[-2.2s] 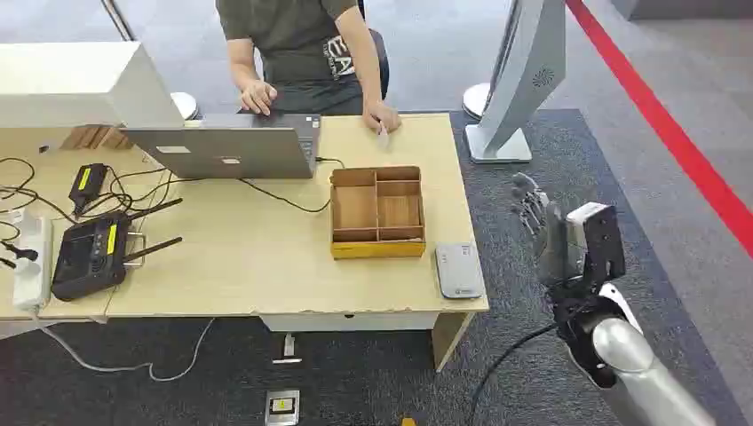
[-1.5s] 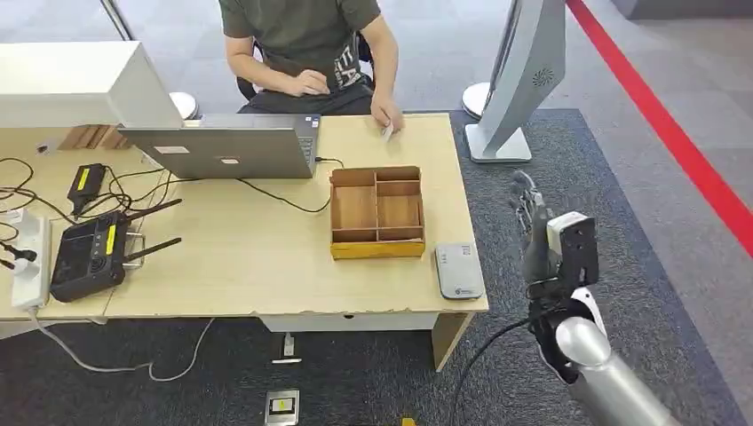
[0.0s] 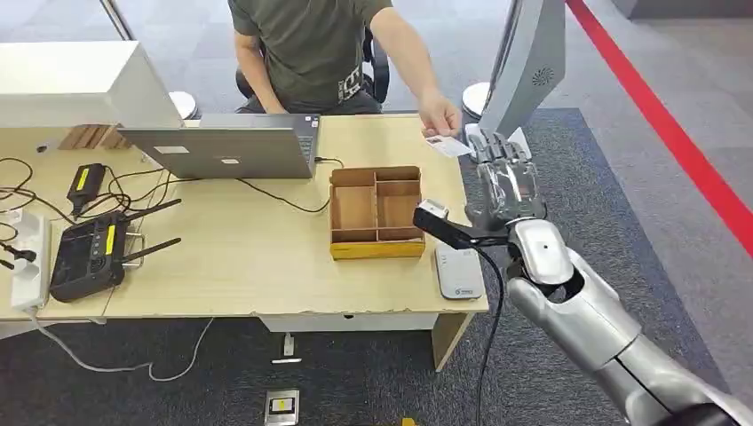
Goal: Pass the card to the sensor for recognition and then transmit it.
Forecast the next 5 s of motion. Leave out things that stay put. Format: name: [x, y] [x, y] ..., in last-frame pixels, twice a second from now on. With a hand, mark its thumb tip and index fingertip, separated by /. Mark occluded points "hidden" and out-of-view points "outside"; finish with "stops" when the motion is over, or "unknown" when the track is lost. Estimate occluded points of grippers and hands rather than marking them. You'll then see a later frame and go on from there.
small white card: [448, 146] [461, 169] [462, 171] hidden hidden hidden hidden [451, 255] [450, 255] [449, 255] hidden
robot hand: [467, 205]/[469, 127] [467, 192]/[474, 125] [469, 177]/[469, 157] [467, 177]/[469, 161] [465, 198]/[467, 180] [464, 223]/[465, 203] [462, 236]/[463, 216] [459, 246]/[460, 227] [458, 252]/[459, 233] [457, 246]/[459, 228] [453, 211]/[453, 192]
human hand on the right: [445, 132]/[453, 135] [466, 154]/[458, 158] [465, 160]/[471, 164] [453, 149]/[454, 158] [410, 144]/[414, 151] [401, 146]/[408, 151] stops

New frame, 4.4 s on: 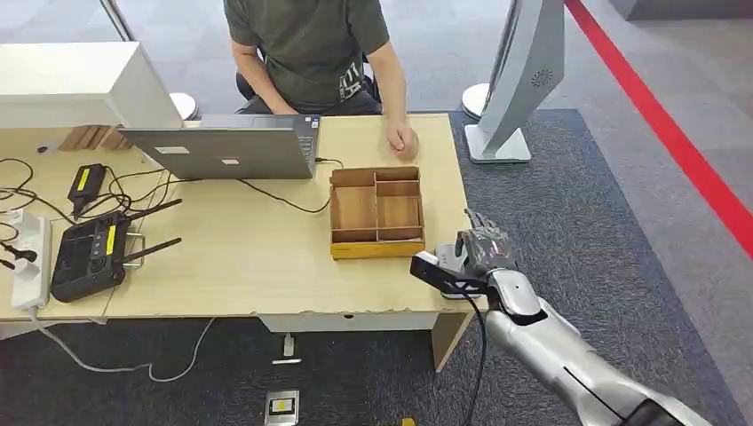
small white card: [449, 255] hidden hidden hidden hidden hidden hidden hidden [368, 131] [368, 138] hidden
robot hand: [458, 253]/[460, 235] [454, 218]/[454, 199] [451, 184]/[448, 162] [443, 171]/[442, 149] [436, 158]/[436, 135] [417, 152]/[415, 127] [390, 160]/[387, 133] [372, 172]/[379, 124] [385, 190]/[407, 123] [440, 225]/[471, 159] [464, 261]/[499, 191]
human hand on the right: [400, 147]/[407, 152] [400, 147]/[407, 152] [400, 146]/[407, 152] [403, 147]/[415, 156] [407, 148]/[424, 161] [398, 145]/[416, 160] [378, 140]/[394, 153] [366, 127]/[377, 134] [357, 120]/[365, 127] [351, 130]/[360, 139] [332, 99]/[333, 107]

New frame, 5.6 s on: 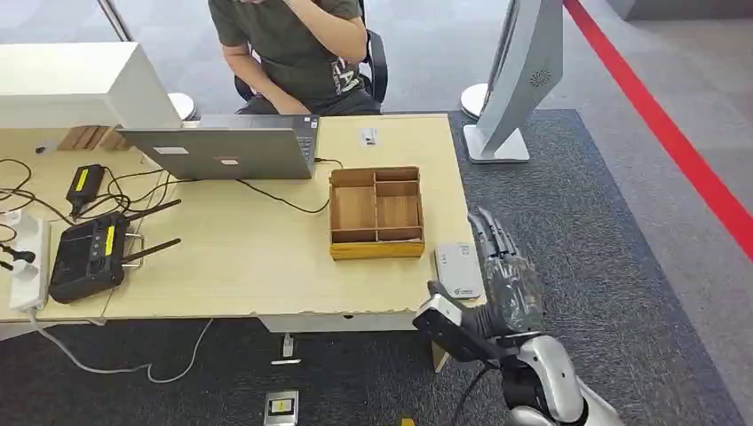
robot hand: [431, 284]/[469, 214] [420, 287]/[444, 219] [413, 282]/[424, 214] [413, 271]/[414, 205] [410, 271]/[407, 207] [402, 270]/[397, 208] [396, 267]/[388, 205] [403, 265]/[395, 206] [410, 263]/[402, 207] [415, 261]/[407, 209] [415, 259]/[407, 213]

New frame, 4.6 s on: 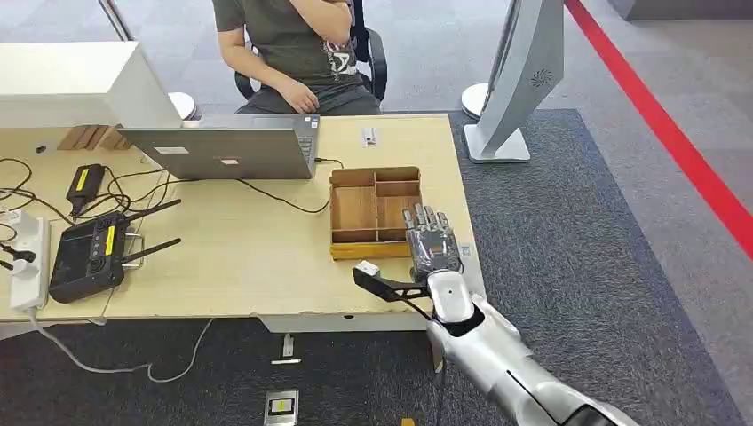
robot hand: [415, 261]/[406, 209] [415, 259]/[407, 214] [419, 257]/[413, 217] [415, 257]/[409, 232] [408, 257]/[402, 235] [383, 264]/[392, 219] [362, 268]/[384, 212] [361, 270]/[378, 215] [376, 274]/[377, 216] [390, 267]/[382, 227] [390, 260]/[384, 237]

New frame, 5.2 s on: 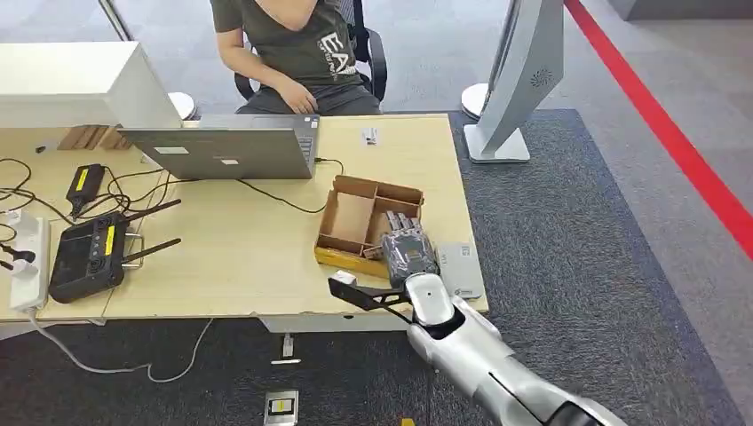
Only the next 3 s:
brown cardboard divider: [374, 225] [373, 227] [377, 228] [378, 228] [378, 220] [375, 207] [371, 191]
robot hand: [388, 259]/[384, 239] [382, 257]/[378, 237] [376, 242]/[372, 219] [372, 238]/[368, 214] [370, 221]/[365, 197] [365, 202]/[360, 177] [359, 185]/[353, 159]
human hand on the left: [315, 98]/[315, 111] [315, 98]/[315, 111] [315, 99]/[315, 112] [313, 100]/[313, 113] [309, 106]/[307, 118] [302, 111]/[299, 121] [293, 113]/[291, 124]
human hand on the right: outside outside [239, 0]/[224, 1] [257, 0]/[239, 1] [293, 26]/[282, 35] [320, 83]/[321, 95] [337, 157]/[354, 166]

